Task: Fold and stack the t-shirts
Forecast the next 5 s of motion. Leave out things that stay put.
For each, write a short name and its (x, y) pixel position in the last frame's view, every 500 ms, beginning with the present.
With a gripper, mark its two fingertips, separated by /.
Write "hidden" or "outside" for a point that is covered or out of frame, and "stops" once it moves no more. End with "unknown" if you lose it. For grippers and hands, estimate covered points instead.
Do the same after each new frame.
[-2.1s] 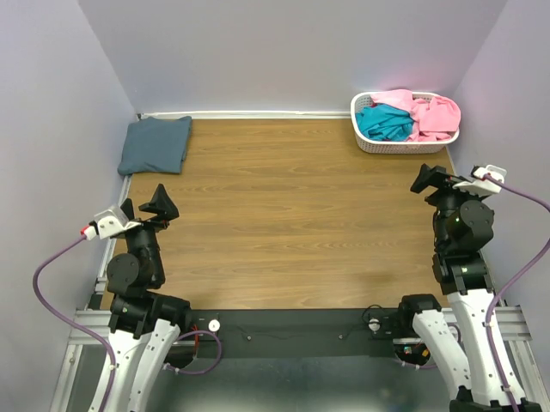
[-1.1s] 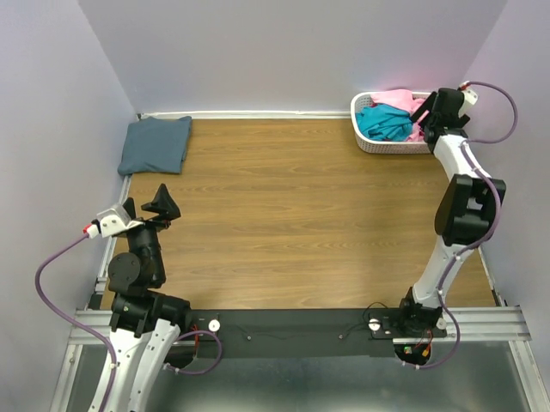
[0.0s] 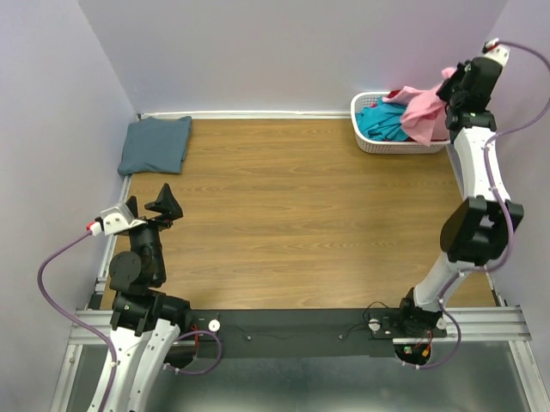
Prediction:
pink t-shirt: (424, 110) (390, 129) (351, 180) (321, 221) (321, 221) (320, 220) (314, 214) (308, 200) (299, 196) (291, 203) (288, 205)
robot's left gripper: (136, 194)/(166, 183) (136, 194)/(165, 184) (163, 187)/(192, 182) (246, 194)/(268, 200) (287, 204)/(309, 210) (299, 216)/(312, 220) (267, 196)/(267, 196) (236, 161)/(236, 161) (212, 171)/(232, 168) (207, 204)/(226, 200) (221, 213)/(240, 211)
robot's right gripper: (445, 82)/(445, 82) (387, 71)/(387, 71) (341, 192)/(353, 197) (343, 202)/(357, 206) (344, 210)/(359, 215) (342, 208)/(356, 212) (353, 186)/(353, 186) (376, 102)/(376, 102) (292, 147)/(292, 147) (233, 213)/(241, 210) (298, 182)/(308, 181)

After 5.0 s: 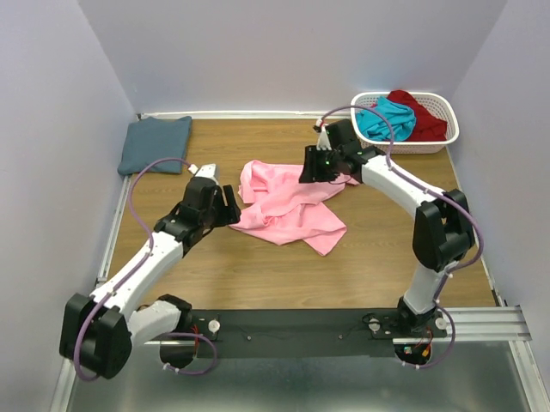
pink t-shirt: (288, 205) (288, 205) (288, 205) (288, 205) (287, 205) (287, 205) (279, 203) (272, 203) (269, 207) (269, 207) (272, 201)
robot's left gripper: (221, 213)/(240, 211) (243, 209)/(259, 207) (243, 220)/(257, 207) (233, 216)/(243, 204) (240, 215)/(247, 206) (242, 216)/(245, 211) (239, 204)/(239, 204) (220, 218)/(220, 218) (220, 229)/(220, 229) stops
robot's right gripper: (298, 182)/(308, 181) (305, 188)/(314, 187) (308, 194)/(318, 193) (308, 194)/(318, 193) (309, 195)/(318, 194) (308, 194)/(318, 193) (310, 192)/(320, 191) (324, 155)/(334, 155) (285, 201)/(298, 193) (285, 210)/(297, 201) (288, 192)/(288, 192)

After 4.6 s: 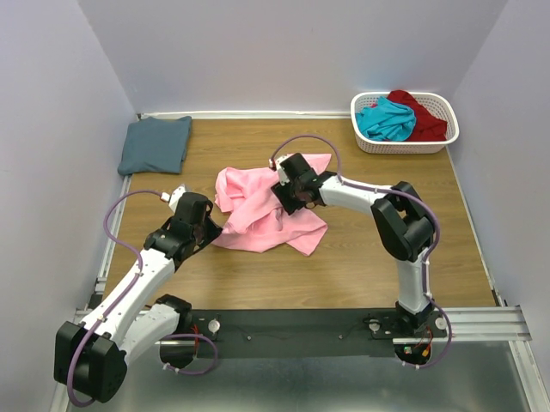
pink t-shirt: (269, 207) (273, 199) (277, 191) (276, 189) (274, 188) (274, 188) (274, 188) (276, 189) (278, 173) (308, 148) (437, 184)
robot's left gripper: (220, 228)/(220, 228) (221, 229)/(221, 229) (227, 224)/(227, 224) (226, 229)/(226, 229) (218, 203)/(218, 203) (219, 203)/(219, 203) (222, 203)/(222, 203) (213, 196)/(213, 196) (174, 137)/(174, 137) (95, 88)/(95, 88) (94, 112)/(94, 112)
robot's right gripper: (285, 209)/(297, 200) (289, 185)/(289, 185) (307, 134)/(307, 134) (304, 163)/(314, 158) (331, 217)/(342, 215) (310, 235)/(324, 234) (307, 233)/(321, 233) (313, 234)/(313, 234) (376, 177)/(376, 177) (429, 101)/(429, 101) (455, 105)/(455, 105)

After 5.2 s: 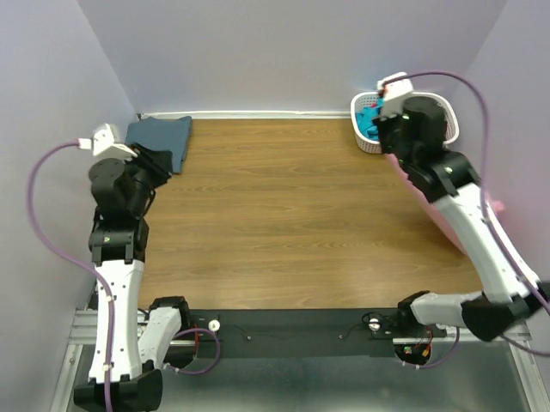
pink t-shirt: (447, 204) (300, 183) (228, 185) (277, 196) (275, 195) (274, 195) (273, 195) (275, 172) (265, 190) (262, 197) (262, 197)
robot's left gripper: (164, 153)/(169, 150) (168, 174)/(187, 166) (177, 193)/(195, 185) (195, 200)/(214, 191) (221, 202)/(235, 195) (231, 201)/(241, 196) (231, 188)/(231, 188) (189, 133)/(189, 133) (199, 221)/(210, 211) (201, 228)/(213, 216) (214, 232)/(227, 226)
robot's right gripper: (382, 126)/(382, 126) (273, 110)/(273, 110) (298, 184)/(298, 184) (341, 190)/(341, 190) (343, 212)/(343, 212) (343, 213)/(343, 213) (347, 210)/(347, 210) (372, 151)/(372, 151) (369, 191)/(369, 191) (365, 211)/(365, 211) (365, 212)/(365, 212)

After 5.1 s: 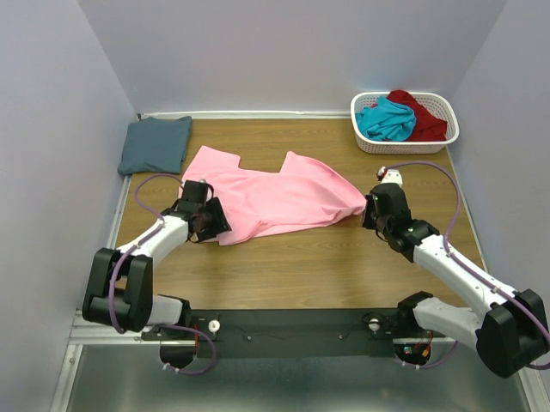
pink t-shirt: (262, 197) (262, 197) (262, 197) (262, 197) (262, 197) (263, 197) (266, 200) (266, 203) (265, 201) (260, 192) (257, 146)
robot's left gripper: (217, 234)/(230, 228) (221, 236)/(233, 232) (224, 232)/(228, 231) (226, 232)/(230, 231) (225, 227)/(225, 227) (210, 196)/(210, 196) (202, 215)/(202, 215) (204, 218)/(204, 218) (204, 218)/(204, 218) (198, 190)/(198, 190) (110, 97)/(110, 97)
robot's right gripper: (365, 212)/(365, 212) (365, 212)/(365, 212) (365, 212)/(365, 212) (365, 212)/(365, 212) (365, 212)/(365, 212) (348, 226)/(360, 227) (355, 227)/(369, 230) (362, 235)/(378, 242) (366, 240)/(376, 243) (374, 205)/(374, 205) (433, 91)/(433, 91)

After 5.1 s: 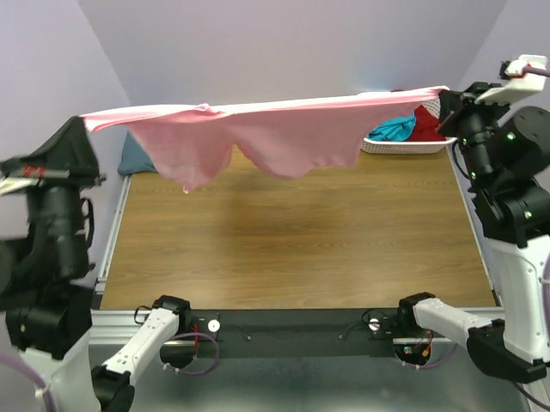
pink t-shirt: (256, 133) (273, 185) (287, 212) (290, 204) (292, 206) (293, 210) stops
robot's left gripper: (75, 113)/(75, 113) (79, 107)/(79, 107) (207, 137)/(207, 137) (219, 131)/(219, 131) (214, 140)/(214, 140) (215, 155)/(215, 155) (220, 179)/(220, 179) (219, 199)/(227, 192) (208, 171)/(222, 162) (211, 174)/(223, 168) (213, 177)/(225, 171)
robot's right gripper: (445, 90)/(445, 90) (454, 92)/(454, 92) (375, 155)/(375, 155) (371, 155)/(371, 155) (379, 152)/(379, 152) (383, 158)/(383, 158) (383, 169)/(383, 169) (373, 179)/(383, 179) (384, 172)/(396, 177) (381, 176)/(390, 181) (382, 178)/(386, 181)

